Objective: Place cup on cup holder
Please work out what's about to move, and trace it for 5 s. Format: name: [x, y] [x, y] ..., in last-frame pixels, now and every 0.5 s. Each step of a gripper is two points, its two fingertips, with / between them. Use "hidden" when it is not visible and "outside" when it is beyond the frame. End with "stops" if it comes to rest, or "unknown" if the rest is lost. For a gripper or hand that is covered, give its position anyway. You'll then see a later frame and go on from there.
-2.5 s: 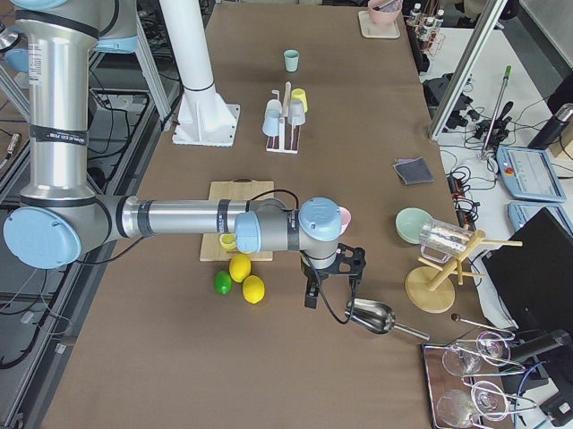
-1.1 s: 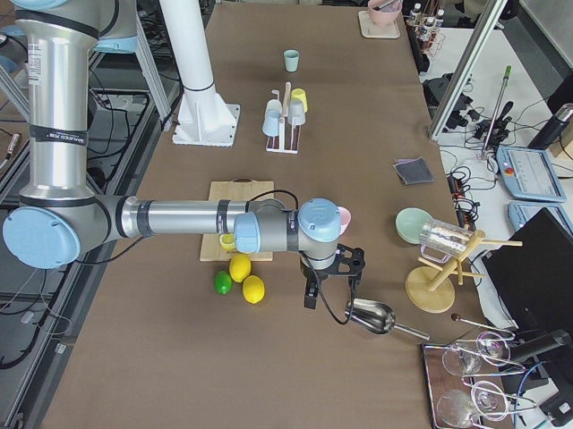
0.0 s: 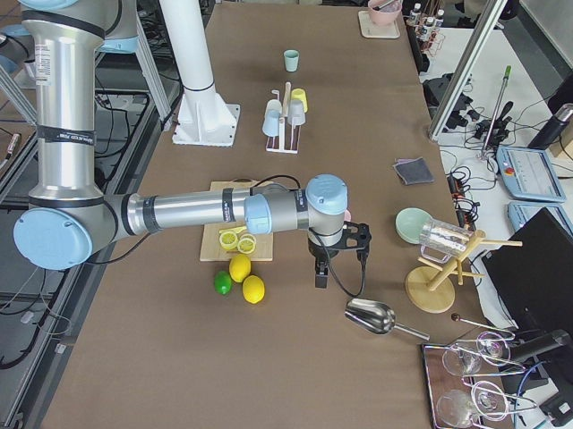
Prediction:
robot's left gripper: outside outside/[309, 1] [321, 7]/[313, 16] [324, 12]/[312, 22] [317, 25]/[302, 34] [306, 39]/[289, 46] [298, 50]/[282, 54] [300, 57]/[283, 57] [298, 59]/[281, 59] stops
robot's right gripper: [324, 255]/[321, 285] [328, 223]/[331, 248] [334, 192]/[341, 212] [331, 185]/[348, 201] [343, 180]/[363, 194] [342, 184]/[363, 195] [338, 194]/[359, 205] [334, 202]/[355, 214] [331, 207]/[353, 217] [329, 210]/[351, 220] [329, 213]/[352, 222]

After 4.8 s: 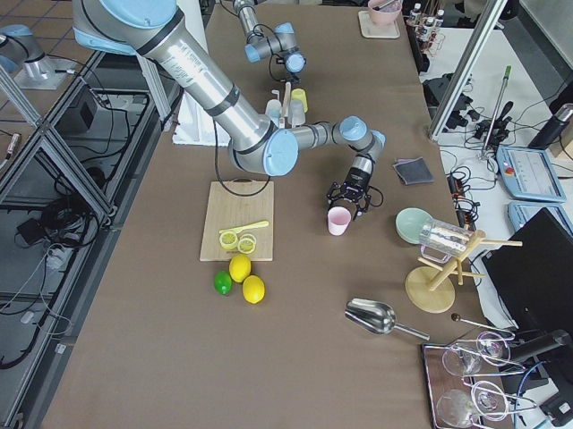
pink cup: [338, 221] [338, 221] [338, 221] [338, 221] [338, 221] [339, 222] [341, 220] [346, 207] [351, 194] [353, 173] [353, 144]
robot's left gripper: [298, 61]/[282, 61] [298, 61]/[282, 61] [298, 61]/[282, 61] [298, 61]/[282, 61] [299, 60]/[283, 60] [299, 60]/[283, 59] [299, 59]/[283, 59] [298, 59]/[283, 58] [297, 55]/[285, 55] [304, 46]/[292, 47] [317, 41]/[305, 44]
robot's right gripper: [329, 212]/[352, 221] [329, 214]/[351, 222] [329, 215]/[352, 223] [329, 216]/[353, 224] [329, 215]/[352, 224] [329, 217]/[352, 226] [329, 221]/[347, 228] [335, 217]/[354, 223] [341, 199]/[359, 204] [346, 169]/[363, 177] [347, 135]/[362, 145]

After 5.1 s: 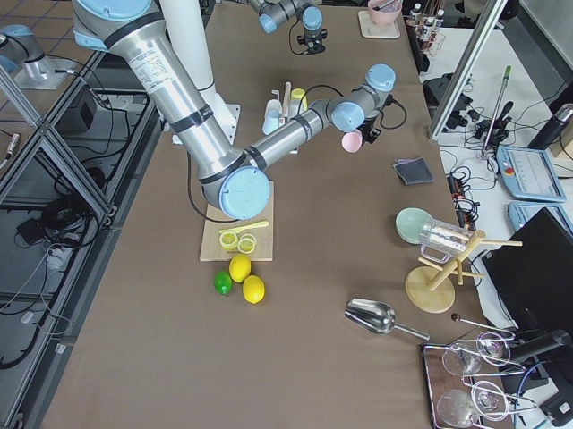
pink cup: [353, 141] hidden hidden hidden [339, 100] [322, 102] [308, 103] [305, 102] stops
mint green cup: hidden hidden [317, 42] [320, 49] [323, 56] [319, 51] [313, 48] [299, 47] [285, 47] [281, 54] [279, 64]
robot's left gripper: [318, 41]/[306, 44] [321, 41]/[309, 44] [323, 38]/[310, 41] [329, 48]/[316, 52] [331, 59]/[318, 63] [329, 56]/[316, 62] [325, 51]/[312, 59] [309, 52]/[295, 58] [292, 50]/[277, 54] [292, 55]/[276, 57] [293, 72]/[277, 74]
robot's right gripper: [347, 132]/[362, 142] [340, 121]/[356, 130] [346, 125]/[362, 132] [347, 114]/[365, 120] [327, 102]/[343, 108] [310, 100]/[326, 107] [300, 104]/[315, 112] [297, 103]/[312, 109] stops

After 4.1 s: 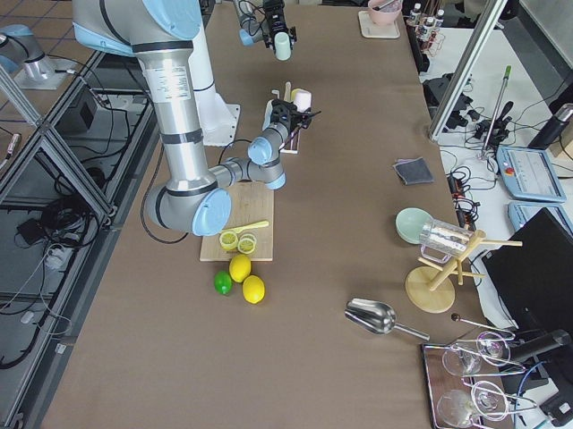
pink cup: [302, 102] [302, 102] [302, 103] [302, 104] [300, 107] [299, 111] [297, 117] [296, 122] stops
mint green cup: [282, 46] [281, 56] [279, 66] [278, 76] [277, 78] [276, 80] [276, 82] [276, 83] [275, 87] [275, 91] [274, 96]
robot's left gripper: [291, 50]/[276, 54] [292, 58]/[277, 60] [292, 74]/[276, 76] [286, 81]/[270, 81] [284, 83]/[268, 84] [284, 85]/[269, 86] [284, 88]/[268, 88] [284, 89]/[268, 90] [285, 88]/[267, 89] stops
robot's right gripper: [295, 104]/[310, 109] [295, 104]/[310, 109] [294, 105]/[309, 110] [294, 105]/[309, 110] [293, 105]/[308, 110] [290, 104]/[309, 111] [291, 105]/[311, 112] [288, 126]/[310, 131] [301, 156]/[325, 167] [315, 191]/[330, 214] [325, 241]/[331, 270]

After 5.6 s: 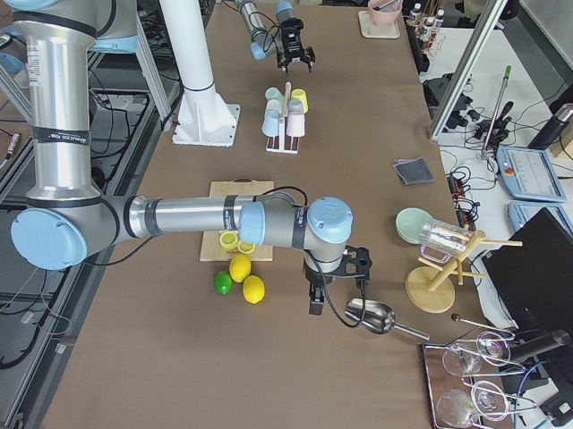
robot's left gripper: [309, 73]/[288, 77] [327, 71]/[309, 78] [328, 68]/[313, 76] [321, 51]/[309, 60] [312, 25]/[306, 33] outside/[303, 7] outside/[303, 3] outside/[301, 1] stops
robot's right gripper: [316, 275]/[314, 307] [317, 284]/[310, 318] [316, 285]/[308, 319] [310, 285]/[302, 320] [301, 298]/[292, 332] [305, 306]/[297, 341] [308, 300]/[302, 335] [314, 286]/[313, 319] [314, 282]/[314, 314] [312, 284]/[312, 316] [312, 285]/[311, 318]

